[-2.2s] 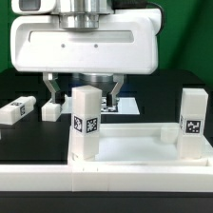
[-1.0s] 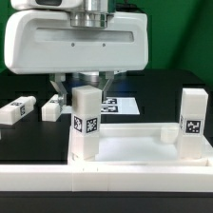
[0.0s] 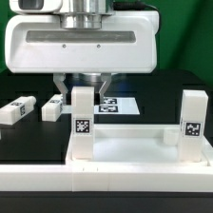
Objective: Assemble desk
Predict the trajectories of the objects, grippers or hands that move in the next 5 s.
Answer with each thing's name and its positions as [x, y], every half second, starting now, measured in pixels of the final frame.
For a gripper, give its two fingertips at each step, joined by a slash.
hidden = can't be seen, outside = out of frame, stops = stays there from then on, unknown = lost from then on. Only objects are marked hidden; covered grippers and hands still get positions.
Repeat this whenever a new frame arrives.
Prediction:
gripper: [73, 105]/[94, 105] [76, 104]/[94, 106] [78, 104]/[96, 108] [68, 103]/[107, 107] [63, 104]/[108, 105] [61, 106]/[106, 104] [67, 106]/[95, 103] [69, 106]/[89, 104] [73, 105]/[93, 106] [75, 105]/[92, 107] [76, 105]/[91, 107]

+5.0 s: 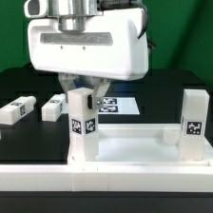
gripper: [76, 105]/[91, 107] [67, 104]/[107, 108] [66, 105]/[111, 105] [64, 106]/[108, 103] [67, 107]/[99, 103] [74, 106]/[93, 104] [73, 105]/[93, 105] [76, 104]/[92, 106] [71, 103]/[97, 108] [62, 104]/[105, 107] [59, 106]/[105, 105]

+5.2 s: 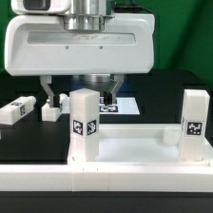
gripper: [59, 107]/[103, 105] [58, 108]/[97, 104] [70, 107]/[88, 105] [70, 106]/[90, 106] [73, 106]/[93, 107] [76, 105]/[96, 107] [69, 104]/[103, 109] [89, 85]/[126, 89] [96, 93]/[132, 98] [96, 94]/[131, 99] [98, 96]/[129, 101]

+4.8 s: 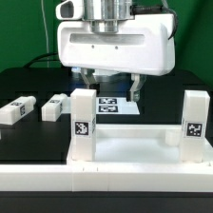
white desk leg: [84, 125] [84, 125] [84, 125] [84, 125] [84, 125] [84, 125] [84, 125] [84, 125] [87, 123] [97, 122] [118, 122]
white desk top: [139, 150] [139, 150] [139, 150] [139, 150] [139, 150] [139, 150] [139, 150] [138, 149] [128, 143] [123, 141] [120, 139]
white desk leg: [194, 126] [194, 126] [194, 126] [194, 126] [194, 126] [194, 126] [194, 126] [193, 125] [186, 116] [179, 109] [171, 100]
gripper: [96, 95]/[129, 100] [105, 97]/[129, 104] [116, 100]/[130, 109] [118, 106]/[125, 117] [114, 124]/[121, 139] [116, 127]/[122, 142] [117, 132]/[119, 135] [116, 132]/[116, 134] [101, 126]/[102, 128] [97, 127]/[99, 128] [84, 128]/[87, 129]

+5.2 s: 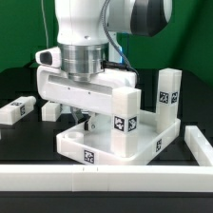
white desk leg: [126, 122] [147, 114] [169, 111] [171, 106] [164, 99] [157, 95] [150, 92] [146, 93] [167, 99] [176, 102] [176, 102]
white desk top: [119, 138] [121, 135] [129, 134] [126, 132] [115, 129] [108, 128] [106, 128] [109, 133] [130, 142] [135, 146] [135, 146]
white desk leg: [168, 97] [153, 89] [145, 87] hidden hidden hidden [74, 88] [68, 92] [85, 98] [88, 101] [88, 101]
gripper: [83, 128]/[87, 129] [82, 129]/[86, 129] [91, 134]/[94, 134] [88, 135]/[92, 135] [92, 138]/[95, 137] [97, 139]/[98, 138] [110, 142]/[111, 141] [123, 148]/[122, 146] [144, 162]/[144, 160] [150, 165]/[149, 163] [149, 145]/[145, 132]

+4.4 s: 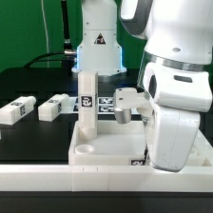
gripper: [150, 166]/[150, 164] [150, 151]/[146, 138] [137, 124]/[133, 109] [113, 111]/[115, 98] [65, 102]/[89, 92] [9, 99]/[47, 93] [3, 100]/[45, 96] outside/[36, 98] outside/[34, 98] outside/[33, 97] [4, 100]/[34, 101]

